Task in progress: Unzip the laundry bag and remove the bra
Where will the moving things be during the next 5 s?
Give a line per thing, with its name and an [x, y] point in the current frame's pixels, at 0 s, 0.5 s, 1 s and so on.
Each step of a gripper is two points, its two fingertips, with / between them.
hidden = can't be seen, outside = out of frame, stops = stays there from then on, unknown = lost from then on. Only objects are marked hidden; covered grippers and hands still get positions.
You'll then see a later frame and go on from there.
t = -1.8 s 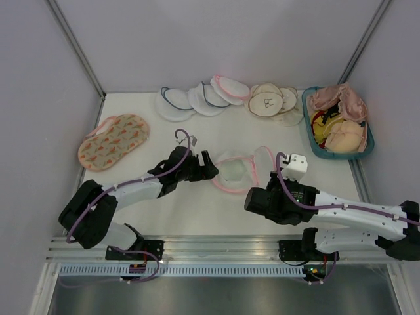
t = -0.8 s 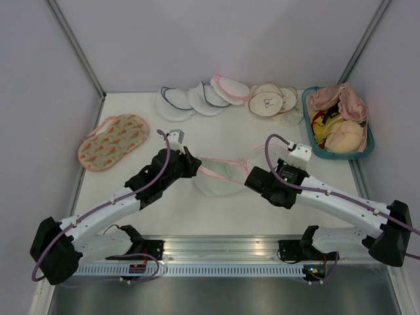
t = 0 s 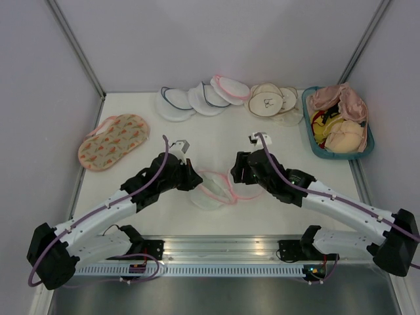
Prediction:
pink-trimmed white mesh laundry bag: [224, 188] [217, 192] [215, 192] [210, 204] [214, 197] [209, 195] [208, 195] [207, 198] stops
pale mint green bra: [211, 191] [203, 197] [202, 198] [187, 199] [195, 192] [196, 197] [194, 199] [189, 200] stops
robot's right gripper: [232, 170]/[246, 169] [204, 183]/[213, 180] [197, 191]/[203, 190] [185, 204]/[188, 203] [199, 195]/[199, 195] [205, 190]/[209, 189] [191, 195]/[198, 193] [183, 195]/[187, 195] [180, 196]/[185, 195] [177, 193]/[179, 192] [184, 192]/[184, 192]

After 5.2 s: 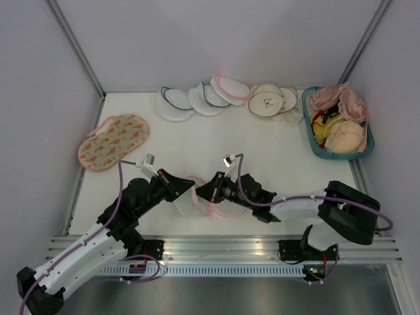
pink-trimmed white mesh laundry bag: [209, 199] [206, 198] [203, 197] [199, 200] [198, 201] [200, 200] [197, 203] [196, 204] [199, 200] [197, 198] [197, 205]
pale mint green bra: [190, 201] [189, 201] [186, 202] [179, 202] [179, 204] [182, 205] [186, 204] [185, 207] [181, 206] [180, 207] [190, 209]
robot's left gripper: [194, 181]/[194, 181] [194, 182]/[194, 182] [195, 181]/[195, 181] [195, 181]/[195, 181] [194, 183]/[194, 183] [189, 185]/[189, 185] [177, 204]/[177, 204] [173, 208]/[173, 208] stops
robot's right gripper: [194, 191]/[194, 191] [204, 192]/[209, 191] [180, 197]/[185, 196] [172, 195]/[175, 195] [176, 196]/[176, 196] [200, 187]/[200, 187] [199, 196]/[199, 196] [176, 203]/[180, 201] [190, 203]/[197, 199] [189, 200]/[189, 200] [191, 209]/[191, 209]

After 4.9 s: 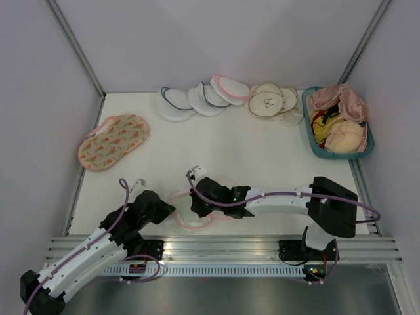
pink-trimmed white mesh laundry bag: [197, 205] [199, 198] [201, 190] [206, 182] stops
pale mint green bra: [189, 210] [203, 192] [218, 172] [263, 151] [306, 140] [379, 121] [344, 95] [338, 93] [333, 109] stops
robot's left gripper: [173, 208]/[173, 208] [176, 203]/[176, 203] [178, 201]/[178, 201] [182, 199]/[182, 199] [184, 197]/[184, 197] [185, 196]/[185, 196] [184, 196]/[184, 196] [185, 197]/[185, 197] [187, 195]/[187, 195] stops
robot's right gripper: [193, 208]/[193, 208] [199, 206]/[199, 206] [230, 163]/[230, 163] [273, 145]/[273, 145] [333, 118]/[333, 118] [375, 103]/[375, 103] [358, 67]/[358, 67] [346, 100]/[346, 100] [335, 106]/[344, 118] [280, 121]/[296, 128] [242, 168]/[255, 171]

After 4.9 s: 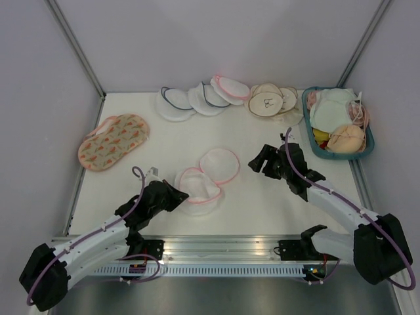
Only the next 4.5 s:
pink-trimmed white mesh laundry bag: [207, 181] [209, 179] [213, 176] [221, 173] [222, 180] [217, 182] [212, 186] stops
robot's left gripper: [187, 195]/[187, 195] [191, 190]/[191, 190] [196, 191]/[196, 191] [208, 179]/[208, 179] [222, 169]/[222, 169] [211, 177]/[218, 168] [204, 174]/[212, 163] [202, 175]/[210, 165] [192, 173]/[203, 170] [187, 177]/[200, 178]
robot's right gripper: [249, 164]/[263, 168] [236, 170]/[249, 174] [240, 164]/[242, 165] [254, 153]/[254, 153] [246, 156]/[246, 156] [224, 177]/[224, 177] [218, 182]/[218, 182] [206, 197]/[220, 179] [234, 171]/[257, 163] [248, 162]/[270, 155]

